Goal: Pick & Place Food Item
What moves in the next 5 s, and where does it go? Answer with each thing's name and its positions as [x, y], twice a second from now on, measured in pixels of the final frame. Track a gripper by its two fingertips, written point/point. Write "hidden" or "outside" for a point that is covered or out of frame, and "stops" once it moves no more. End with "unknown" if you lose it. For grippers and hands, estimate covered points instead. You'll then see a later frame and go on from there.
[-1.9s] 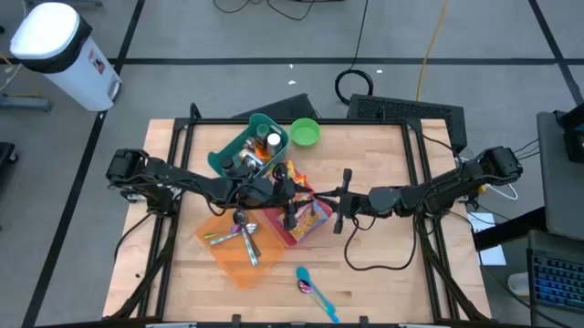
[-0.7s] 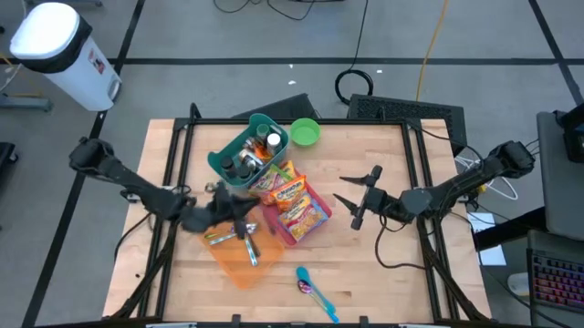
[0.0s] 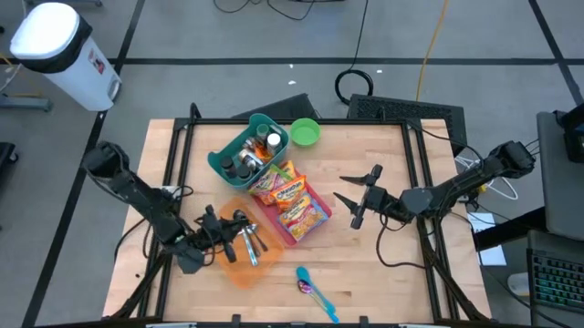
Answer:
blue plastic spoon: [314, 288] [314, 288] [314, 288] [314, 288] [314, 288] [314, 288] [317, 278] [320, 265] [318, 254] [317, 252] [318, 246]
robot's left gripper: [248, 222]/[248, 222] [254, 223]/[255, 224] [252, 218]/[258, 231] [250, 213]/[257, 231] [244, 200]/[253, 219] [250, 196]/[258, 213] [251, 184]/[261, 197] [254, 180]/[264, 193] [263, 195]/[269, 209] [273, 222]/[274, 239] [274, 217]/[276, 234]
robot's right gripper: [334, 192]/[339, 178] [334, 192]/[339, 178] [334, 192]/[339, 178] [334, 192]/[339, 179] [332, 199]/[336, 184] [320, 266]/[317, 251] [323, 320]/[318, 308] [323, 294]/[321, 282] [324, 287]/[321, 273] [317, 271]/[314, 257] [318, 262]/[315, 251]

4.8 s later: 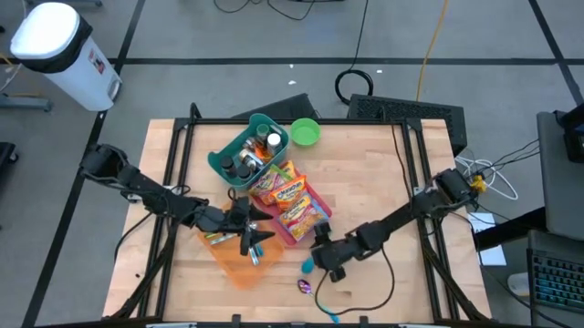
blue plastic spoon: [317, 251] [319, 238] [322, 225] [322, 213] [316, 208] [311, 209] [286, 215] [258, 242] stops
robot's left gripper: [274, 218]/[275, 234] [274, 217]/[276, 234] [274, 216]/[276, 232] [291, 208]/[294, 229] [292, 191]/[300, 209] [298, 198]/[298, 199] [262, 202]/[262, 202] [242, 234]/[242, 234] [236, 228]/[237, 229] [243, 221]/[244, 223] [241, 211]/[249, 223]
robot's right gripper: [314, 260]/[311, 248] [322, 260]/[321, 257] [318, 255]/[318, 255] [316, 198]/[317, 197] [312, 201]/[312, 200] [309, 205]/[310, 203] [318, 221]/[324, 210] [321, 227]/[328, 214] [320, 221]/[326, 209] [319, 221]/[326, 209] [314, 236]/[318, 223]

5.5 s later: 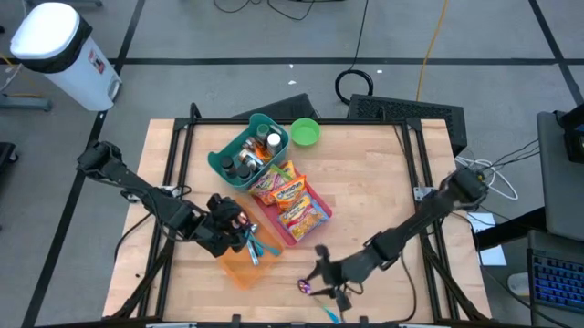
iridescent spoon with purple bowl: [317, 300] [313, 310] [311, 310] [307, 305] [312, 292] [348, 262] [355, 252] [357, 250] [355, 249] [358, 249] [333, 236]
robot's left gripper: [244, 211]/[253, 225] [246, 211]/[255, 225] [248, 206]/[257, 219] [248, 208]/[258, 221] [248, 208]/[258, 221] [248, 208]/[258, 221] [248, 208]/[258, 221] [249, 207]/[258, 221] [249, 205]/[259, 218] [250, 205]/[260, 218] [278, 210]/[284, 227]
robot's right gripper: [308, 293]/[304, 281] [315, 309]/[315, 309] [306, 305]/[306, 305] [305, 281]/[305, 281] [329, 264]/[329, 264] [339, 244]/[339, 244] [338, 238]/[338, 237] [344, 241]/[345, 227] [341, 239]/[341, 231] [338, 237]/[338, 237] [320, 222]/[320, 222]

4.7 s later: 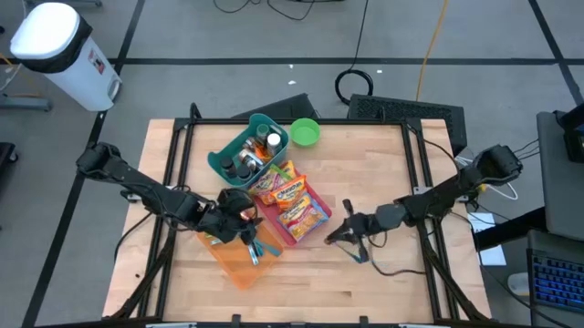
blue plastic spoon: [256, 241] [256, 241] [255, 240] [255, 240] [255, 241] [256, 242] [255, 242] [255, 242] [255, 242] [251, 242] [245, 246]
iridescent spoon with purple bowl: [343, 249] [326, 228] [315, 226] [309, 225] [294, 233] [253, 240] [248, 249] [248, 249] [246, 248] [246, 243] [240, 251]
robot's left gripper: [254, 205]/[264, 218] [294, 219]/[297, 239] [310, 210]/[313, 228] [315, 212]/[315, 219] [303, 221]/[303, 221] [252, 225]/[252, 225] [253, 239]/[253, 239] [257, 240]/[261, 252] [252, 232]/[255, 251] [243, 217]/[245, 237] [219, 174]/[224, 190]
robot's right gripper: [328, 238]/[328, 238] [319, 214]/[319, 214] [310, 211]/[310, 211] [308, 206]/[308, 206] [317, 212]/[318, 204] [335, 213]/[337, 200] stops

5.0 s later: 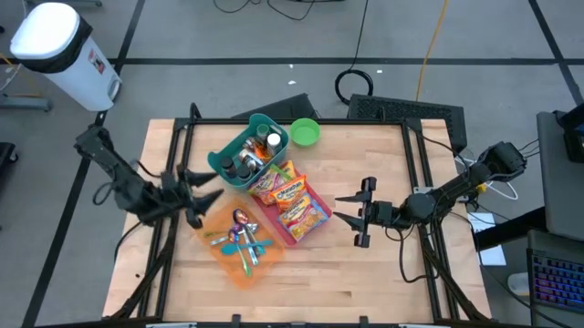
robot's right gripper: [334, 211]/[335, 199] [331, 212]/[333, 201] [345, 214]/[342, 204] [365, 203]/[363, 192] [367, 199]/[366, 188] [371, 194]/[369, 184] [371, 192]/[368, 182] [362, 183]/[363, 175] stops

